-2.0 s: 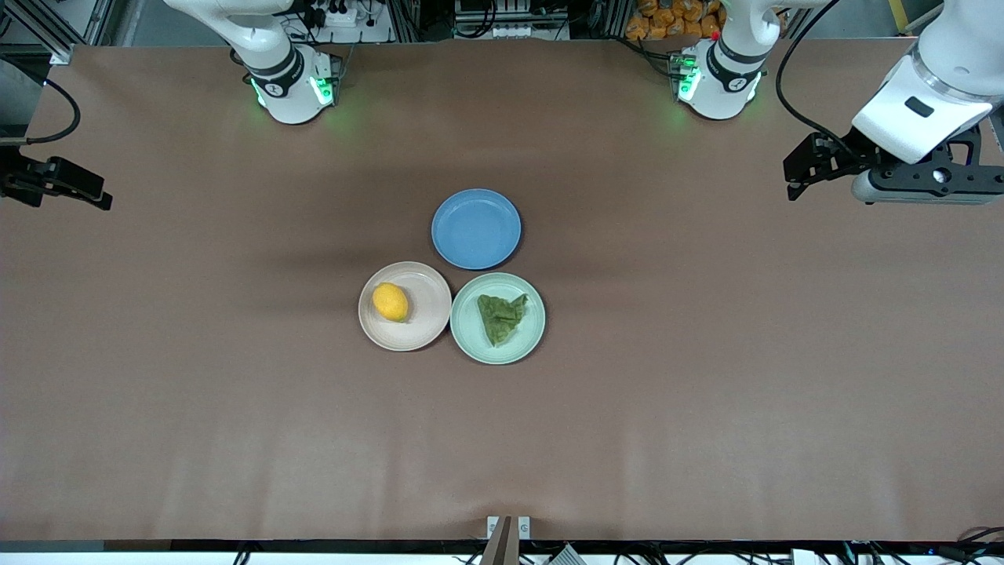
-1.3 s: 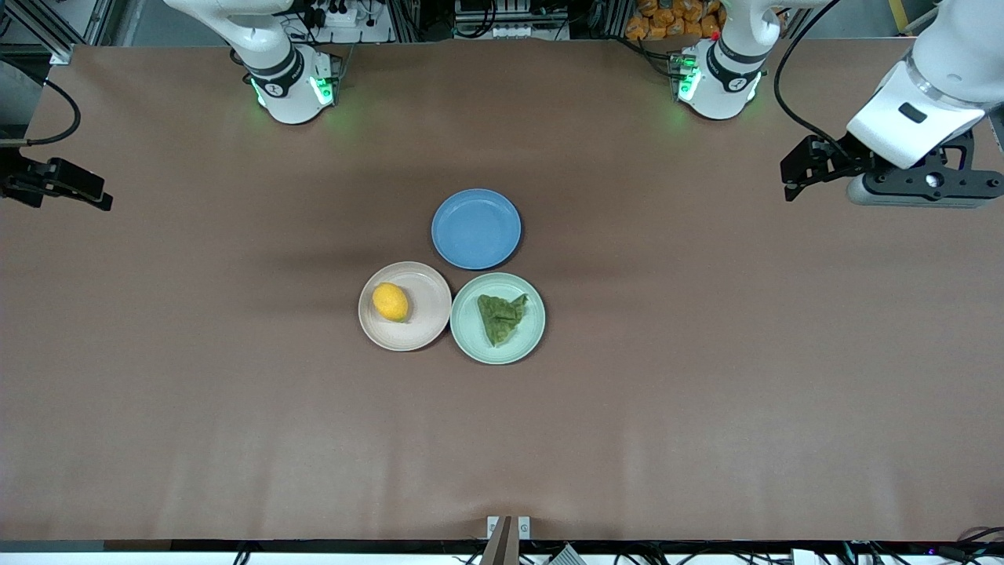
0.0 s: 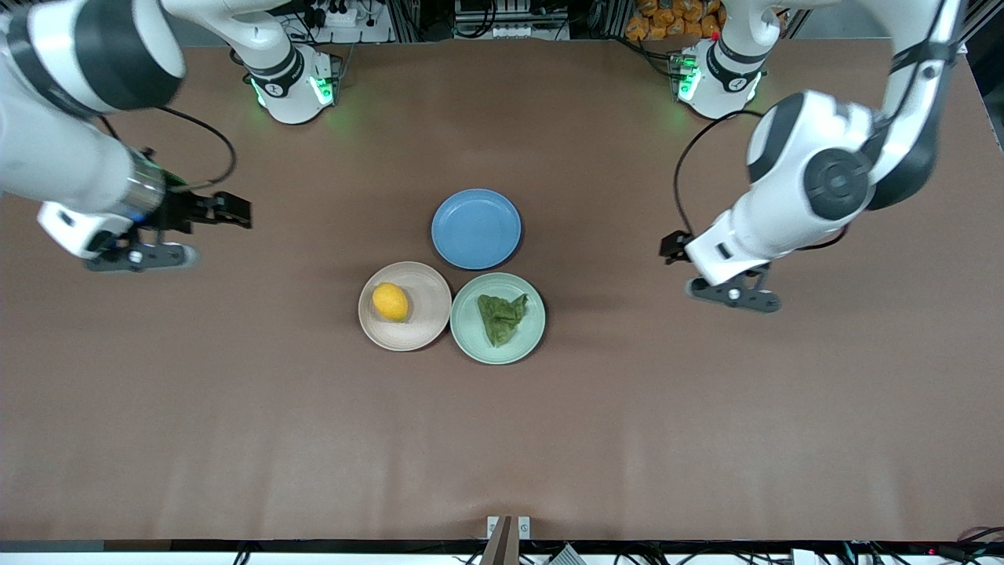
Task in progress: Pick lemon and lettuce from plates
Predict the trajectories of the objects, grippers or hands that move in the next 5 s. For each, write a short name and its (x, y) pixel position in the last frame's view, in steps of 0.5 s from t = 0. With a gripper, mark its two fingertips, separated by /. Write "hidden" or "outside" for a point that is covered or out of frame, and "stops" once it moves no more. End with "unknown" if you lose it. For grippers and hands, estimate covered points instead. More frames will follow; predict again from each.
yellow lemon: (391, 301) (391, 301) (391, 301) (391, 301) (391, 301) (391, 301) (390, 302) (380, 306) (334, 316) (257, 330) (206, 331)
robot's left gripper: (667, 261)/(717, 272) (632, 272)/(678, 284) (618, 277)/(663, 287) (608, 283)/(653, 294) (575, 297)/(620, 302) (534, 304)/(579, 304) (493, 306)/(535, 303) (490, 305)/(531, 303) (484, 313)/(523, 310) (479, 315)/(519, 312) (476, 317)/(515, 313)
robot's right gripper: (193, 227)/(248, 222) (257, 256)/(307, 248) (323, 285)/(369, 279) (347, 306)/(390, 300) (363, 306)/(404, 299) (370, 308)/(410, 301) (375, 308)/(405, 302) (368, 306)/(399, 301) (323, 321)/(357, 317) (240, 338)/(274, 335) (196, 336)/(230, 331)

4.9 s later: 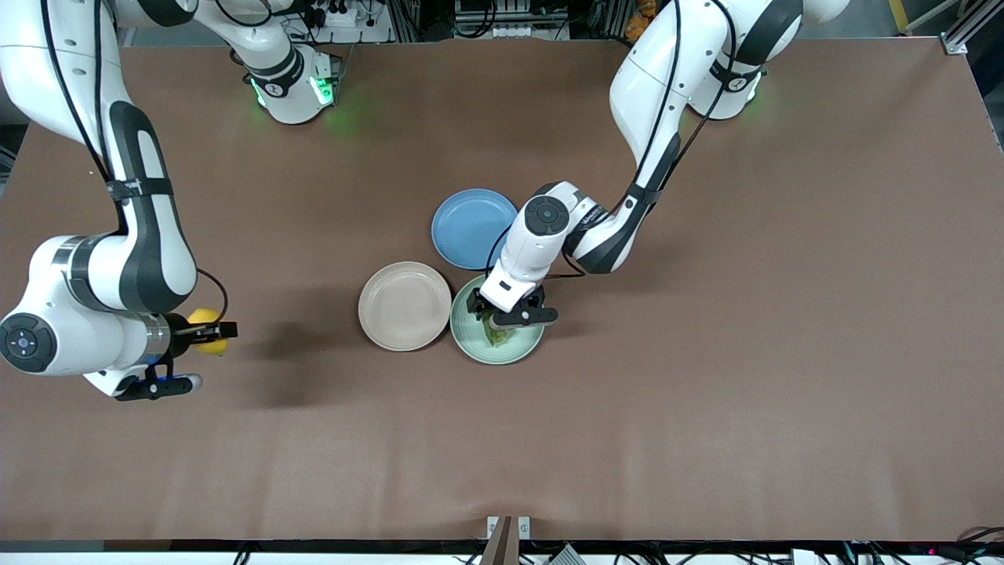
yellow lemon: (207, 331) (204, 333) (211, 332) (220, 329) (233, 325) (223, 330) stops
green lettuce leaf: (500, 317) (493, 320) (495, 325) (503, 330) (524, 329) (580, 324) (644, 314) (674, 304) (704, 294) (725, 287) (725, 287)
robot's left gripper: (477, 317)/(516, 314) (484, 318)/(507, 316) (492, 318)/(496, 318) (499, 331)/(502, 330) (521, 323)/(524, 322) (577, 317)/(580, 317) (642, 303)/(646, 302) (686, 300)/(690, 299) (729, 285)/(734, 286) (715, 277)/(753, 283) (724, 295)/(776, 300)
robot's right gripper: (200, 336)/(234, 331) (196, 338)/(229, 334) (205, 336)/(236, 332) (205, 332)/(237, 329) (209, 333)/(248, 331) (201, 340)/(240, 338) (179, 341)/(222, 338) (132, 331)/(181, 327) (78, 296)/(133, 294) (43, 264)/(102, 263) (36, 233)/(97, 232)

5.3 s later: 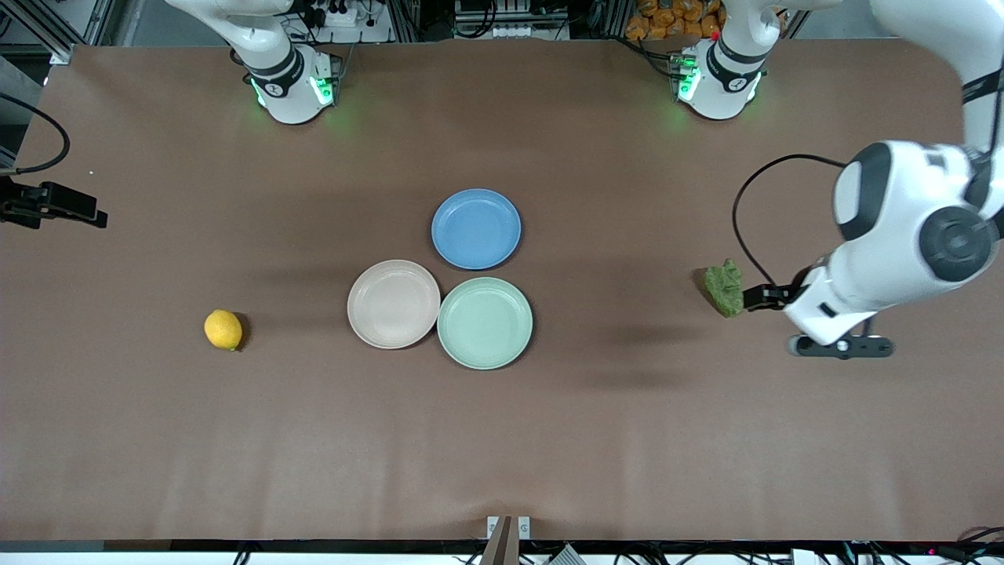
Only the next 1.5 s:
robot's left gripper: (749, 307)/(802, 307) (776, 299)/(834, 300) (782, 228)/(845, 232) (802, 208)/(868, 211)
robot's right gripper: (44, 223)/(105, 222) (51, 214)/(111, 217) (16, 208)/(85, 214) (1, 209)/(73, 216)

